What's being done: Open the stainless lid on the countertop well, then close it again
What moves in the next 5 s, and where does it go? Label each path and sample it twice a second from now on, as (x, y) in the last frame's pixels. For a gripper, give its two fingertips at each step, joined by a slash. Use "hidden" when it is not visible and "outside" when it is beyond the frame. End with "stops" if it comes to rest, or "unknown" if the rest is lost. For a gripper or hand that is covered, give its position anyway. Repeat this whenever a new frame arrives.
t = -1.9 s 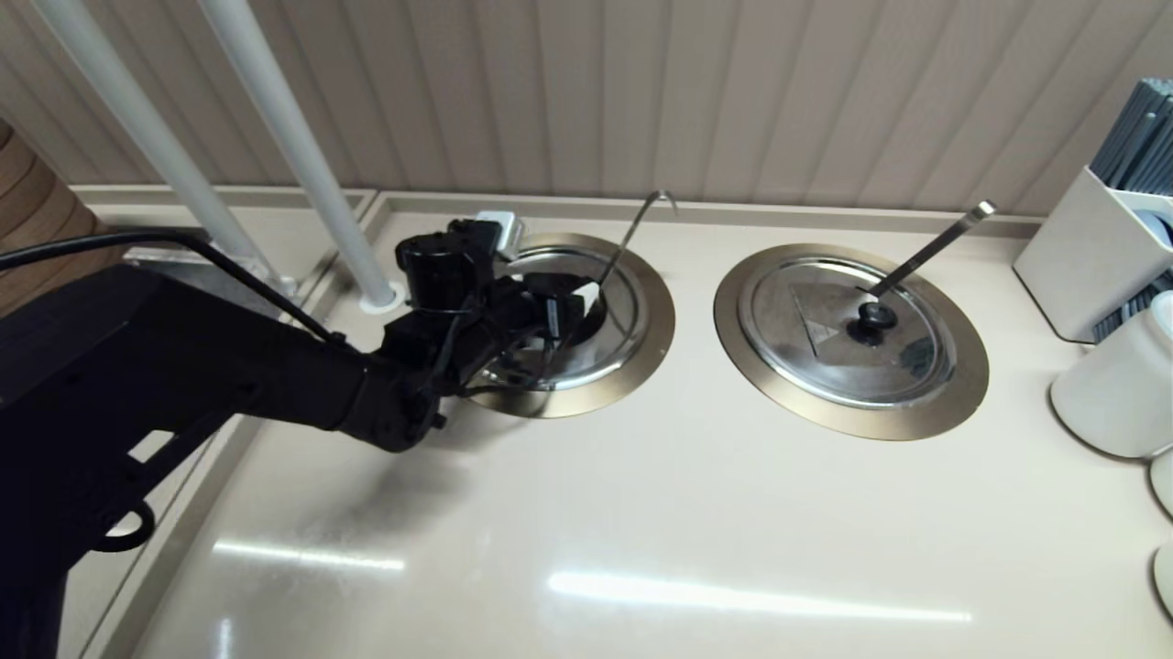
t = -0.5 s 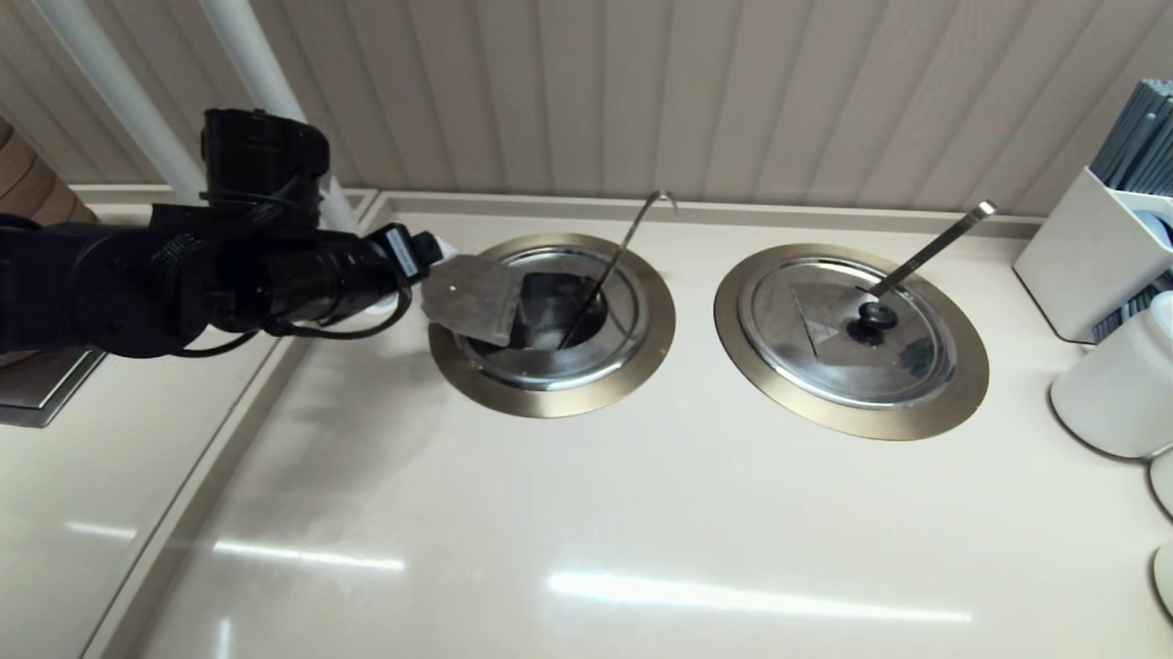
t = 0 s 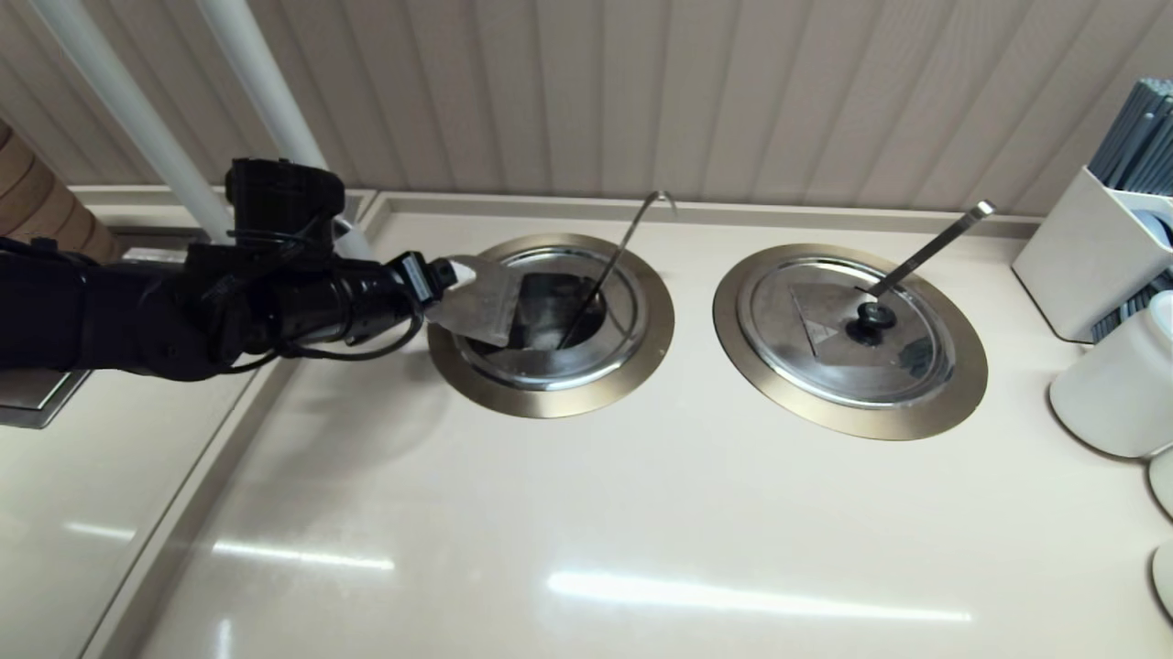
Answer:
hinged stainless lid with black knob: (473, 298) (473, 298) (473, 298) (473, 298) (473, 298) (477, 297) (487, 290) (500, 286) (520, 294) (540, 302) (557, 309)
robot's left gripper: (401, 309)/(472, 272) (404, 321)/(468, 282) (412, 301)/(466, 256) (425, 308)/(474, 259) (434, 308)/(478, 254) (448, 305)/(493, 251) (467, 302)/(515, 247) (486, 304)/(535, 250) (505, 311)/(557, 259) (522, 322)/(576, 272) (521, 316)/(577, 268)

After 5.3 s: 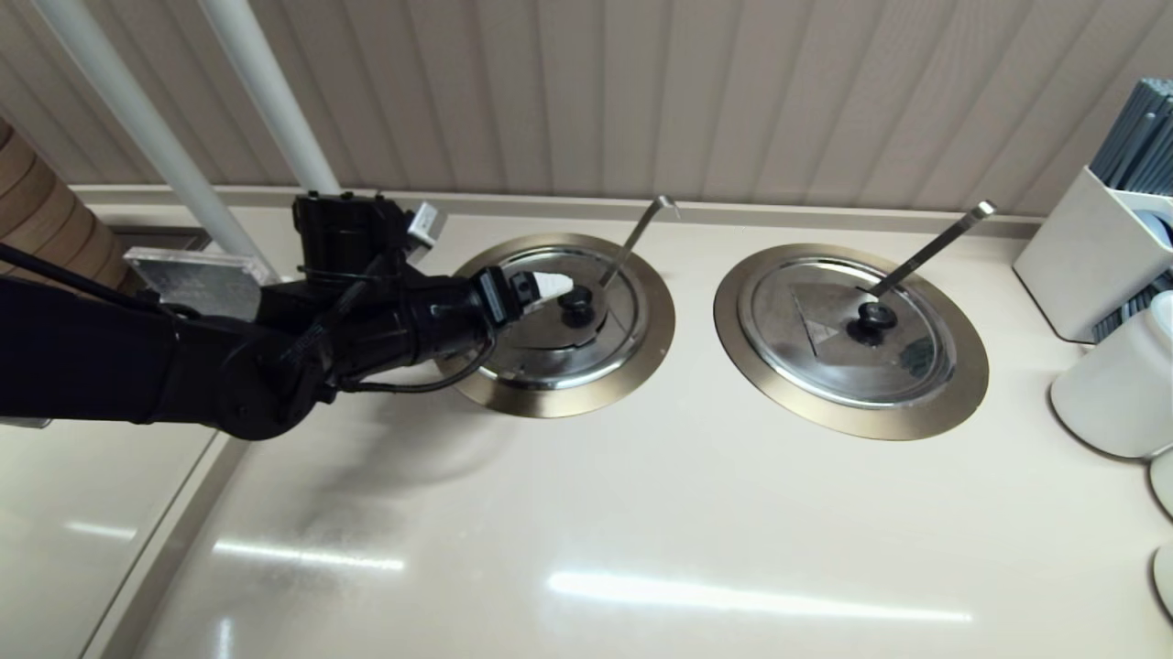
robot's left gripper: (514, 316)/(576, 280) (531, 289)/(601, 295) (560, 252)/(628, 274) (571, 239)/(637, 261) (568, 239)/(633, 260) (554, 233)/(620, 253) (546, 221)/(612, 241) (566, 253)/(633, 274) (509, 262)/(582, 282) (377, 220)/(422, 226) (92, 376)/(97, 377)

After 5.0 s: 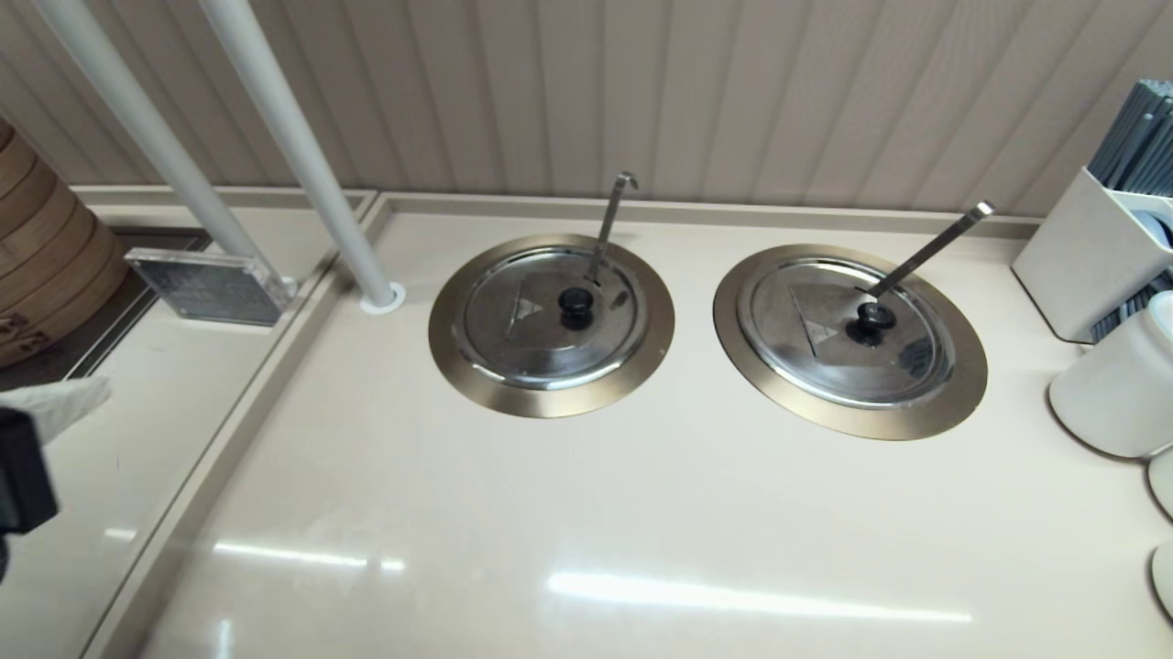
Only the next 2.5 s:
robot's left gripper: (92, 376)/(97, 377) outside outside outside outside outside

